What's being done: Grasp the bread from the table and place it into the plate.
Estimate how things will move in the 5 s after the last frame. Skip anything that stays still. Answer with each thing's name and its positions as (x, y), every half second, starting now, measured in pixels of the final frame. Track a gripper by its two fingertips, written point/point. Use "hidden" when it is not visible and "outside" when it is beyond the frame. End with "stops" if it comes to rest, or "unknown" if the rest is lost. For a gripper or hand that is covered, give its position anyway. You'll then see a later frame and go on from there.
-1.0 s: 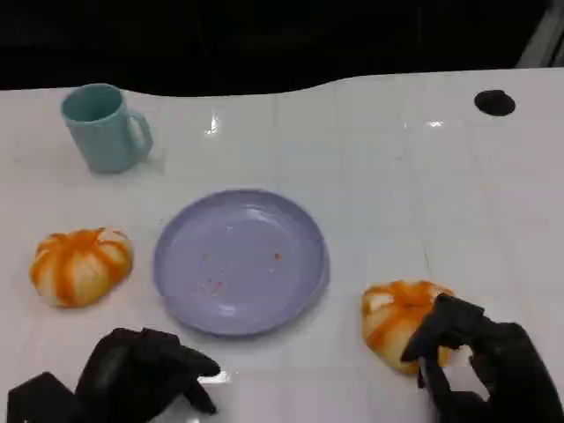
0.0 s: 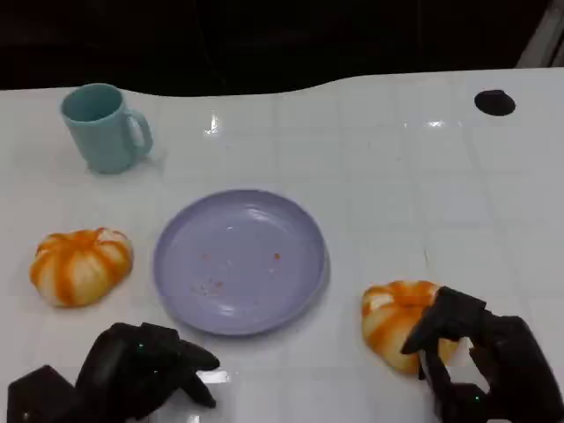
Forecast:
orange striped bread bun: (412, 326) (412, 326) (412, 326) (412, 326) (412, 326) (411, 325) (406, 319) (391, 293) (359, 265) (308, 238) (266, 239)
left gripper: (214, 406)/(219, 364) (215, 406)/(219, 365) (216, 405)/(219, 363) (216, 408)/(220, 366) (219, 406)/(223, 365) (220, 409)/(223, 368) (222, 407)/(226, 365) (222, 406)/(227, 364) (223, 408)/(228, 365) (225, 409)/(230, 368) (227, 413)/(233, 371)
right gripper: (426, 347)/(403, 352) (425, 339)/(397, 338) (420, 352)/(383, 272) (428, 379)/(373, 271) (424, 379)/(365, 285) (430, 370)/(379, 289) (415, 353)/(377, 295) (399, 334)/(373, 283) (369, 310)/(348, 256) (321, 282)/(297, 229) (283, 278)/(252, 221)

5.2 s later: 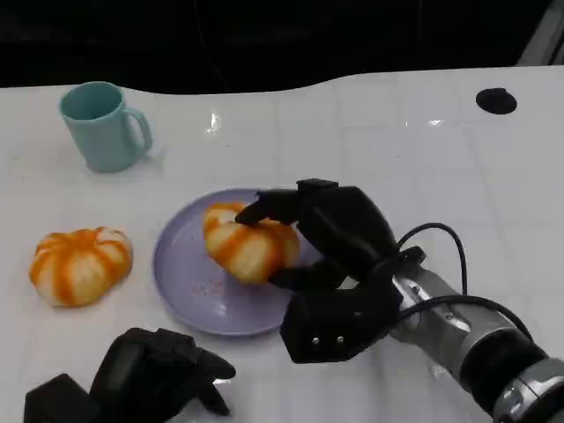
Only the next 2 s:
orange striped bread bun: (251, 241) (236, 265) (230, 275) stops
right gripper: (269, 278)/(235, 219) (274, 288)/(239, 213) (307, 301)/(274, 230) (357, 316)/(330, 263) (387, 325)/(364, 283)

